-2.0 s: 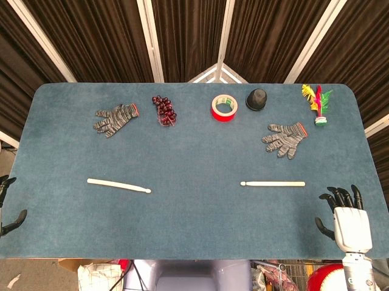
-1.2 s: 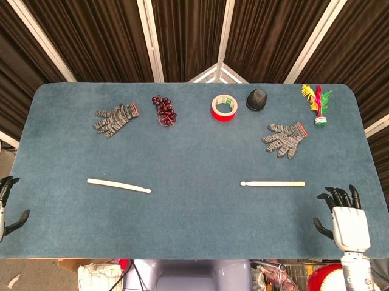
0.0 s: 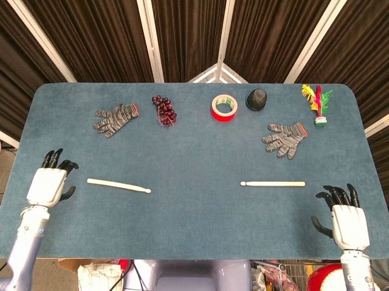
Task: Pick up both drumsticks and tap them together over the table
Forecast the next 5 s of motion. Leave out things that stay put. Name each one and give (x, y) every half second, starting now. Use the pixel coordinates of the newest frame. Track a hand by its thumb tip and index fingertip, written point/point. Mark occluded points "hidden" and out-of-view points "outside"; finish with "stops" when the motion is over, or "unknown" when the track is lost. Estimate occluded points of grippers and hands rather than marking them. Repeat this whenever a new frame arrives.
left robot hand: (74, 187)/(78, 168) (88, 181)/(92, 166) (100, 186)/(103, 174) (108, 186)/(112, 176) (109, 186)/(111, 179) stops

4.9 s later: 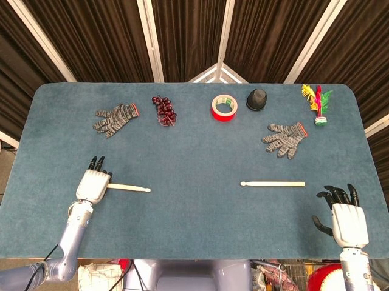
wooden drumstick: (119, 187) (119, 184) (118, 182) (116, 178) (108, 164) (100, 150) (90, 144) (82, 142) (80, 142) (76, 140) (75, 140)
left robot hand: (106, 187)/(110, 182) (106, 186)/(109, 181) (105, 184)/(108, 178) (103, 181)/(106, 175) (93, 168)/(94, 162) (82, 155)/(82, 148) (72, 149)/(72, 142) (64, 148)/(63, 141) (61, 147)/(60, 140) (57, 147)/(55, 140) (56, 147)/(54, 139)
right robot hand: (314, 216)/(317, 195) (314, 216)/(317, 195) (314, 215)/(317, 195) (314, 215)/(317, 195) (306, 211)/(309, 191) (292, 194)/(294, 175) (286, 187)/(286, 169) (288, 190)/(288, 175) (286, 188)/(285, 175) (283, 187)/(283, 178) (283, 187)/(284, 179)

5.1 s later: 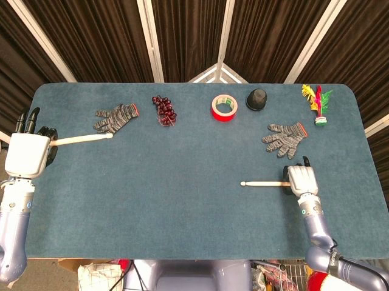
wooden drumstick: (273, 184) (273, 184) (273, 184) (273, 184) (273, 183) (273, 183) (273, 182) (273, 182) (271, 180) (271, 177) (275, 170)
right robot hand: (284, 187)/(284, 179) (283, 187)/(284, 179) (282, 187)/(283, 179) (281, 187)/(282, 179) (281, 186)/(282, 179) (281, 186)/(282, 179) (280, 186)/(281, 179) (279, 186)/(281, 179) (277, 184)/(279, 178) (277, 181)/(279, 175) (281, 174)/(283, 169)

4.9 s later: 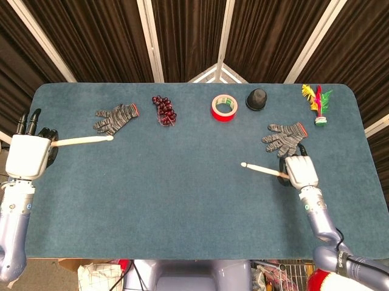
wooden drumstick: (75, 141) (92, 148) (111, 150) (128, 151) (139, 152) (145, 155) (153, 159) (163, 159) (171, 158) stops
wooden drumstick: (274, 173) (280, 159) (282, 143) (272, 132) (247, 134) (223, 143) (208, 148) (201, 150) (198, 153) stops
left robot hand: (57, 148)/(55, 141) (76, 153)/(75, 146) (98, 154)/(97, 147) (118, 155)/(117, 148) (129, 156)/(129, 149) (135, 158)/(135, 151) (145, 162)/(145, 156) (157, 163)/(157, 157) (164, 162)/(164, 156) (170, 162)/(169, 156) (169, 160)/(168, 153)
right robot hand: (279, 177)/(281, 172) (285, 164)/(289, 158) (287, 150)/(291, 143) (278, 139)/(282, 132) (254, 141)/(258, 134) (231, 150)/(235, 143) (216, 155)/(220, 148) (210, 157)/(214, 150) (208, 159)/(211, 152) stops

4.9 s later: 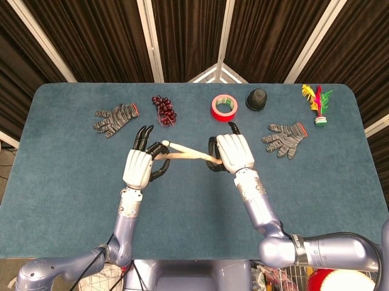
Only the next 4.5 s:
wooden drumstick: (172, 156) (174, 157) (175, 157) (169, 155) (140, 151) (91, 152) (91, 165) (109, 172) (125, 175) (127, 165)
wooden drumstick: (198, 154) (197, 153) (200, 152) (215, 147) (244, 149) (274, 164) (283, 180) (281, 185) stops
left robot hand: (168, 159)/(167, 153) (170, 160)/(169, 154) (170, 160)/(169, 154) (164, 158)/(163, 152) (132, 155)/(131, 149) (78, 156)/(77, 150) (77, 169)/(78, 162) (95, 174)/(97, 167) (112, 178)/(114, 171) (114, 179)/(120, 163)
right robot hand: (207, 161)/(211, 155) (207, 161)/(211, 154) (210, 159)/(213, 153) (224, 154)/(227, 148) (251, 156)/(255, 149) (282, 170)/(284, 163) (290, 184)/(292, 178) (288, 189)/(289, 182) (286, 188)/(288, 181) (292, 190)/(288, 169)

